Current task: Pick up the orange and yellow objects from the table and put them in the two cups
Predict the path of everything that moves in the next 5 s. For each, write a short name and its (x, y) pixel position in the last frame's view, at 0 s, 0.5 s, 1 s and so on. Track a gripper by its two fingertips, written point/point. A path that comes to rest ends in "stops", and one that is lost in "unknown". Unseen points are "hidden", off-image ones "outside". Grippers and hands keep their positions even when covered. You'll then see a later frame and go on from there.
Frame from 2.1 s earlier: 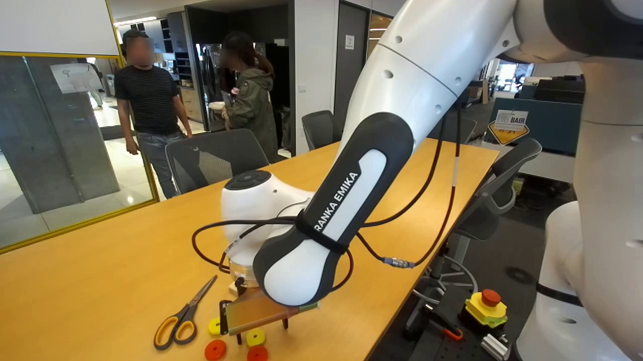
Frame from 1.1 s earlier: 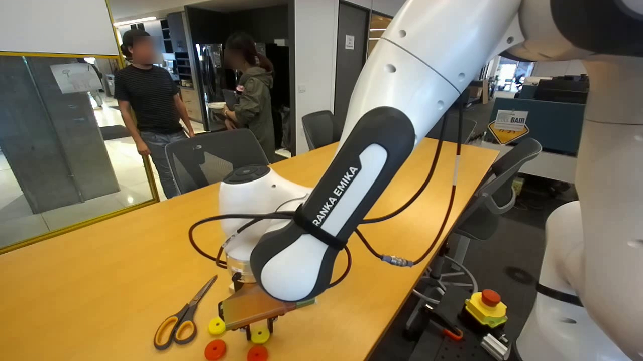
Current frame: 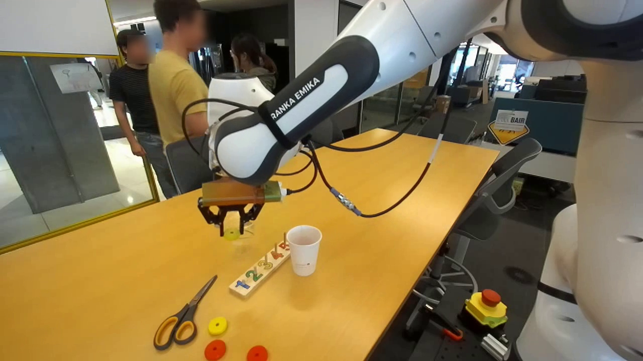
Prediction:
yellow disc: (232, 234) (233, 223) (234, 212) (239, 216) (252, 246) hidden hidden hidden (252, 246) (252, 246) hidden
gripper: (240, 231)/(223, 233) (236, 213)/(220, 214) (242, 210)/(227, 210) (247, 211)/(232, 213) (255, 206)/(223, 212) (259, 220)/(222, 228) (280, 267)/(240, 284) (295, 303)/(258, 327) (298, 318)/(263, 347) (295, 334)/outside (294, 335)/outside

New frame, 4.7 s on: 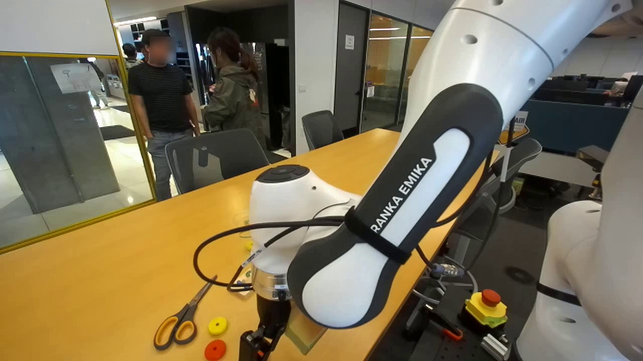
orange disc: (257, 355) (257, 355) (257, 355) (257, 355) (257, 355) (257, 355) (256, 348) (254, 303) (269, 258) (283, 229) (294, 221)
gripper: (295, 336)/outside (290, 336)/outside (276, 342)/outside (273, 338)/outside (274, 338)/outside (267, 342)/outside (259, 346)/outside (253, 304)/(237, 316) (274, 246)/(262, 256) (284, 222)/(273, 231) (296, 214)/(287, 223)

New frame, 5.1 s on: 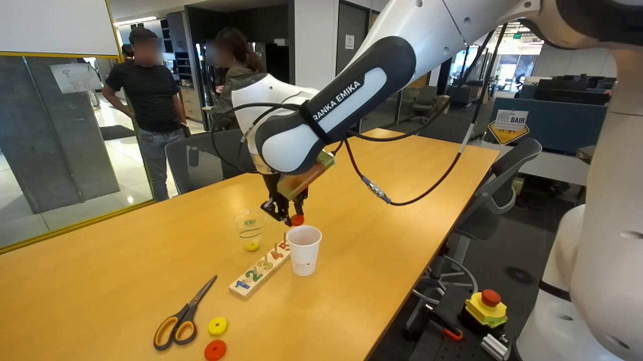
gripper: (299, 214)/(289, 223) (307, 218)/(297, 227) (307, 217)/(287, 234) (283, 230)/(255, 250) (263, 265)/(225, 286) (250, 299)/(207, 317) (242, 314)/(198, 331) (242, 313)/(199, 329) (244, 313)/(201, 329) (243, 315)/(205, 330) (232, 313)/(213, 321)

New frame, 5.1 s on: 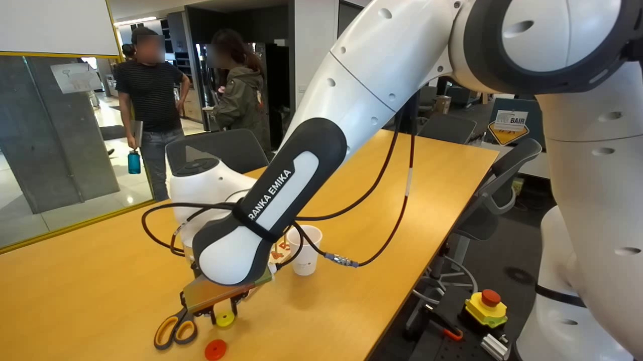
yellow disc: (225, 319) (212, 275) (217, 231) (236, 208) (248, 211) (249, 236) (248, 247) hidden hidden hidden hidden
gripper: (233, 311)/(214, 319) (219, 271)/(201, 277) (224, 226)/(208, 229) (243, 201)/(229, 203) (256, 209)/(242, 212) (260, 210)/(240, 215) (257, 216)/(224, 226) (252, 268)/(214, 291) (252, 309)/(211, 342) (249, 329)/outside (239, 334)/outside

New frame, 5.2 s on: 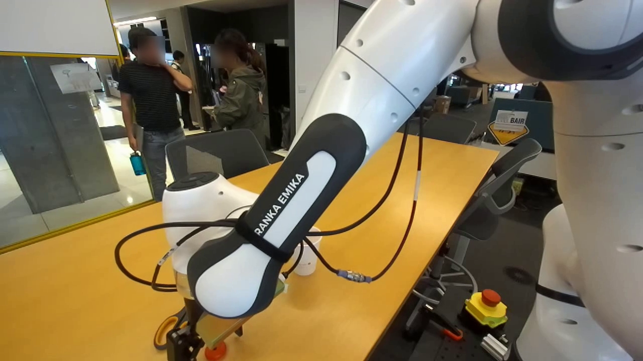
orange disc: (215, 350) (216, 349) (217, 349) (229, 308) (241, 266) (277, 221) (295, 218) (302, 225) hidden hidden hidden
gripper: (236, 333)/outside (233, 332)/outside (230, 335)/(204, 357) (228, 331)/(212, 345) (244, 263)/(229, 274) (282, 216)/(270, 225) (301, 214)/(290, 223) (307, 220)/(296, 229) (312, 220)/(294, 235) (337, 195)/(316, 213) (391, 166)/(371, 183)

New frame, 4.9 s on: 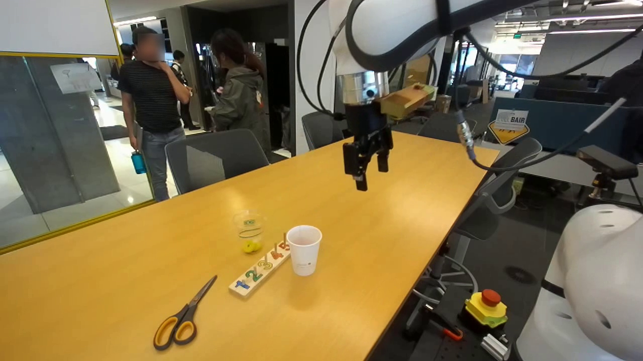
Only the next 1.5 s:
gripper: (384, 170)/(364, 188) (423, 146)/(404, 159) (442, 152)/(426, 162) (444, 157)/(429, 167)

